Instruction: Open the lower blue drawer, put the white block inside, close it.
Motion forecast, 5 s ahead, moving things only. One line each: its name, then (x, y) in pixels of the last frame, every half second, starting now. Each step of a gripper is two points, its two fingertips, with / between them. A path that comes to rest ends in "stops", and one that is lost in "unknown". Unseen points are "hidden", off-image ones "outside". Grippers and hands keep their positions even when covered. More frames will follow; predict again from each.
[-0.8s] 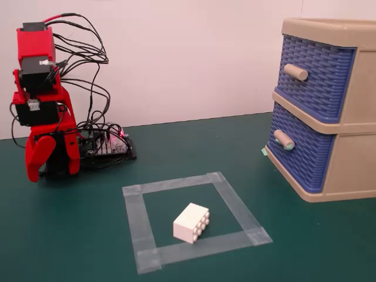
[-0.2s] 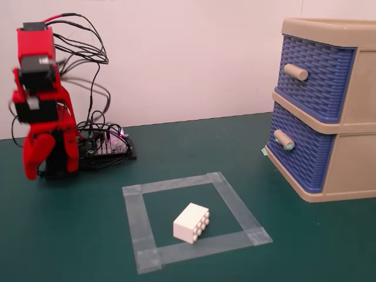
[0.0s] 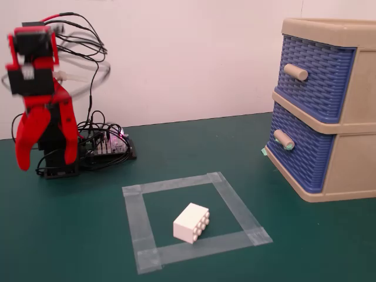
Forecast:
white block: (191, 223) (191, 223) (191, 223) (191, 223) (191, 223) (191, 223) (191, 223) (191, 223) (191, 223) (182, 220) (166, 217)
blue drawer with green-tipped handle: (335, 143) (335, 143) (335, 143) (335, 143) (328, 143) (300, 146) (268, 148) stops
red robot gripper: (24, 170)/(70, 163) (162, 150)/(190, 130) (229, 150)/(245, 122) (274, 148)/(282, 121) (274, 147)/(280, 129) (240, 146)/(249, 127) (197, 148)/(210, 124) (187, 178)/(212, 166) (177, 208)/(214, 207) (165, 218)/(204, 224) (152, 214)/(184, 224)

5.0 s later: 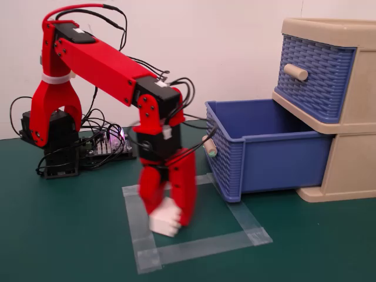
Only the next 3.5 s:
white block: (166, 217) (226, 102) hidden hidden hidden hidden hidden hidden
blue drawer with green-tipped handle: (268, 148) (268, 148) (268, 148) (268, 148) (321, 144) (335, 143) stops
red robot gripper: (152, 214)/(184, 224) (214, 110)/(241, 96) (214, 95)/(247, 76) (176, 129)/(211, 128) (241, 146)/(272, 133) (198, 90)/(239, 75) (29, 164)/(72, 166) (29, 182)/(71, 176)

